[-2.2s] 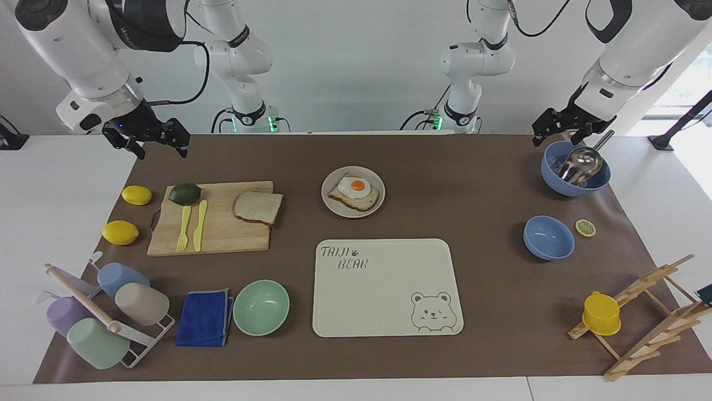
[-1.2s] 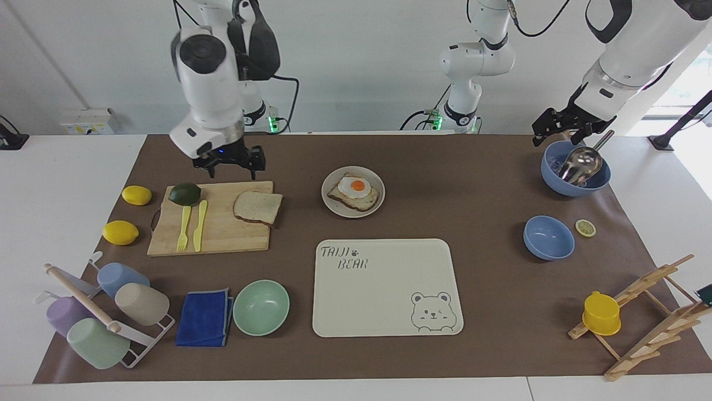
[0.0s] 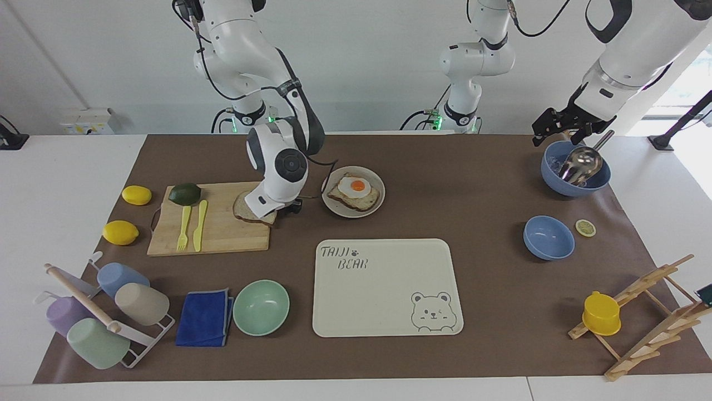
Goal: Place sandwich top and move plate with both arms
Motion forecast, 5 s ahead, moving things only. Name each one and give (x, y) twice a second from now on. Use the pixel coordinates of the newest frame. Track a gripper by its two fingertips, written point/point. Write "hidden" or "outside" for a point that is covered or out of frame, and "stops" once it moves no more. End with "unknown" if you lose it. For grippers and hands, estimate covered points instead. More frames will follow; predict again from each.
plain bread slice: (258, 207) (256, 207) (288, 199) (338, 188) (347, 191) stops
robot's left gripper: (538, 143)/(574, 141) (538, 143)/(574, 141) (538, 143)/(574, 141) (538, 143)/(574, 141) (538, 143)/(574, 141) (536, 143)/(572, 141) (478, 155)/(512, 152) (406, 176)/(434, 176) (380, 180)/(403, 181) (373, 186)/(390, 186) (377, 188)/(382, 188)
robot's right gripper: (258, 208)/(283, 211) (263, 206)/(277, 208) (292, 193)/(295, 193) (352, 174)/(354, 174) (362, 182)/(364, 182) (355, 184)/(375, 185) (258, 199)/(294, 203) (165, 166)/(204, 169) (150, 157)/(190, 159) (146, 156)/(185, 158) (140, 158)/(179, 160)

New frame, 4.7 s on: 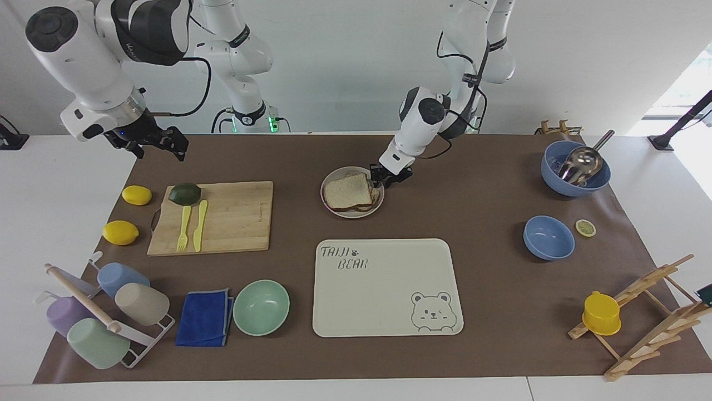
plain bread slice: (348, 192) (346, 190) (366, 201) (385, 232) (390, 268) (392, 282) stops
round white plate: (353, 192) (352, 191) (371, 200) (390, 229) (395, 265) (396, 279) stops
bread slice with fried egg: (354, 192) (353, 191) (372, 200) (391, 230) (396, 265) (398, 278) stops
robot's left gripper: (374, 187)/(387, 187) (378, 188)/(379, 188) (401, 193)/(403, 193) (427, 233)/(429, 232) (425, 265)/(426, 265) (427, 268)/(428, 268) (453, 260)/(468, 255) (509, 206)/(539, 201) (529, 147)/(564, 146) (532, 142)/(567, 142) (532, 152)/(567, 151)

